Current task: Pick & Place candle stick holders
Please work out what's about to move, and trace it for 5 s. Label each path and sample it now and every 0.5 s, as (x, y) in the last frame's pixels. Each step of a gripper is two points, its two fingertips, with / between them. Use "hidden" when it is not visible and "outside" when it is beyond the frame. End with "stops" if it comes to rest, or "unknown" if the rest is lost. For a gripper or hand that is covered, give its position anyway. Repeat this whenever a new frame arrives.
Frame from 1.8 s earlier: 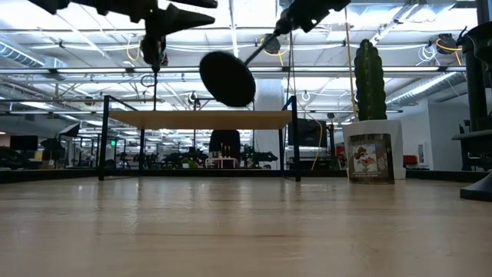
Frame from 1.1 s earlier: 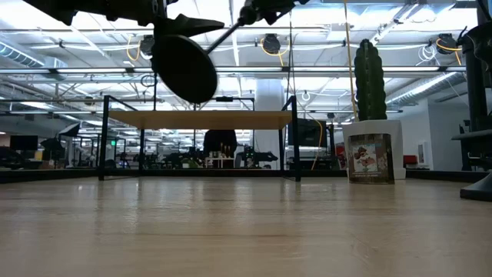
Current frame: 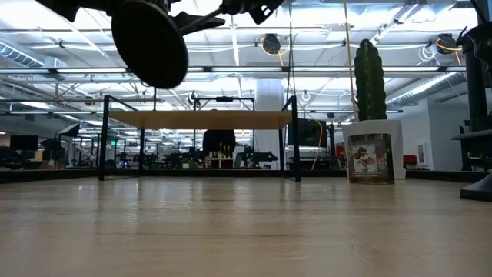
black candlestick holder: (174, 42) (167, 33) (160, 23) (164, 25) (174, 39) (176, 43) (174, 43) (174, 46) (172, 51) (168, 65) (175, 62)
robot's left gripper: (225, 18)/outside (227, 10)/outside (233, 3)/outside (248, 6)/outside (243, 16)/outside (239, 27)/outside (241, 32)/outside (240, 21)/(240, 15) (239, 22)/(239, 17) (231, 45)/(232, 40) (231, 36)/(231, 31)
robot's right gripper: outside outside outside outside outside outside outside outside outside outside outside/(279, 0)

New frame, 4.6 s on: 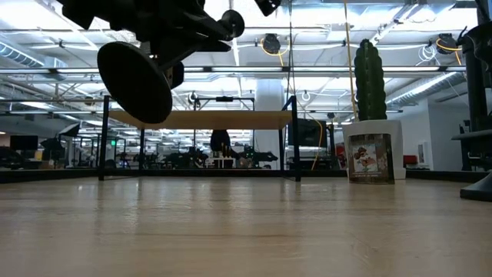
black candlestick holder: (167, 68) (177, 60) (184, 26) (179, 13) (186, 37) (191, 58) (191, 68) (191, 79) (189, 85) (186, 88) (185, 88)
robot's left gripper: (231, 45)/(232, 40) (230, 31)/(231, 27) outside outside (192, 24)/(193, 23) (196, 45)/(198, 44) (196, 60)/(198, 60) (199, 69)/(200, 68) (196, 73)/(198, 73) (194, 78)/(196, 77) (191, 81)/(195, 80)
robot's right gripper: outside (286, 2)/(285, 3) (318, 1)/(318, 1) (338, 5)/(338, 5) (331, 14)/(331, 14) (349, 12)/(349, 12) (353, 14)/(353, 14) stops

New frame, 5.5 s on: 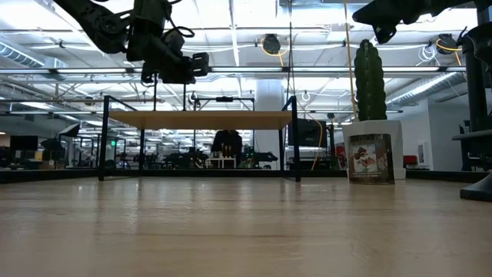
robot's left gripper: (190, 80)/(195, 80) (183, 80)/(196, 79) (184, 79)/(199, 79) (177, 76)/(193, 78) (180, 61)/(197, 60) (172, 28)/(186, 18) (165, 28)/(168, 23) (156, 59)/(156, 58) (131, 64)/(131, 63) (116, 62)/(116, 60) (114, 53)/(114, 52)
robot's right gripper: (353, 14)/(353, 14) (353, 14)/(353, 14) (353, 14)/(353, 14) (353, 14)/(353, 14) (354, 12)/(354, 12) (357, 20)/(357, 20) (375, 6)/(375, 6) (396, 5)/(396, 5) (408, 14)/(408, 14) outside outside

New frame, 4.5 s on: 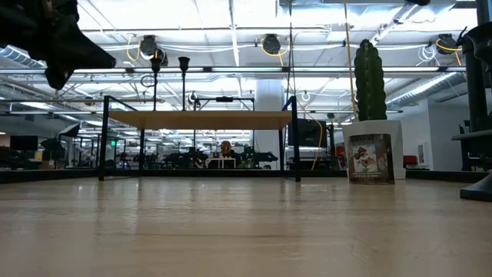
black candlestick holder: (486, 117) (486, 117) (486, 117) (486, 117) (486, 117) (486, 117) (486, 117) (426, 92) (346, 71) (316, 71) (308, 72)
robot's left gripper: (116, 62)/(116, 60) (114, 53)/(114, 52) (114, 55)/(114, 50) (114, 60)/(114, 53) (114, 60)/(114, 53) (114, 60)/(114, 53) (114, 60)/(114, 53) (113, 59)/(111, 51) (127, 34)/(126, 24) (153, 10)/outside outside
robot's right gripper: outside outside outside/(489, 7) outside/(473, 14) outside/(479, 43) outside/(481, 64) (484, 55)/(482, 58) (424, 28)/(423, 29) (361, 9)/(361, 11) (334, 16)/(333, 18) (325, 19)/(324, 21)

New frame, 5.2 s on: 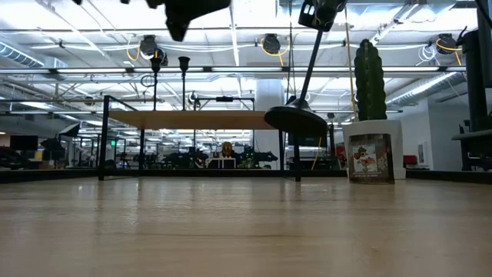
black candlestick holder: (304, 72) (302, 71) (295, 68) (284, 62) (278, 55) (280, 59) (276, 66) (271, 73) (258, 57) (242, 35) (214, 27)
robot's left gripper: outside (273, 9)/outside (306, 27)/outside (312, 35)/(319, 6) (315, 22)/(317, 10) (316, 16)/(317, 11) (315, 19)/(316, 14) (308, 44)/(309, 39) (303, 33)/(305, 29) outside outside
robot's right gripper: (325, 19)/(324, 21) (325, 19)/(325, 20) (316, 15)/(316, 16) (310, 4)/(309, 5) outside outside/(304, 1) outside/(308, 1) outside outside outside outside

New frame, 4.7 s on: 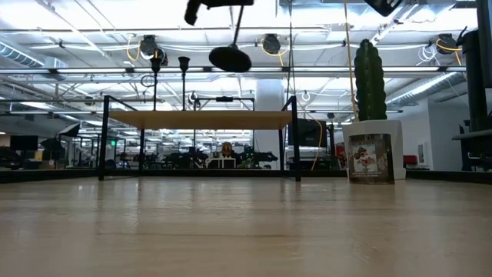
black candlestick holder: (235, 27) (199, 27) (163, 26) (162, 43) (164, 51) (165, 54) (164, 63) (165, 72) (164, 76) (163, 78) (162, 79)
robot's left gripper: outside outside (177, 8)/(179, 7) (167, 25)/(169, 23) (170, 32)/(172, 30) (171, 35)/(173, 34) (171, 44)/(173, 43) (174, 58)/(176, 57) (173, 63)/(174, 62) (170, 68)/(172, 67) (170, 71)/(172, 69)
robot's right gripper: outside outside outside outside (377, 13)/(377, 13) (394, 26)/(394, 26) (399, 32)/(399, 32) (399, 31)/(399, 31) (399, 31)/(399, 31) (398, 28)/(398, 28) (397, 24)/(397, 24)

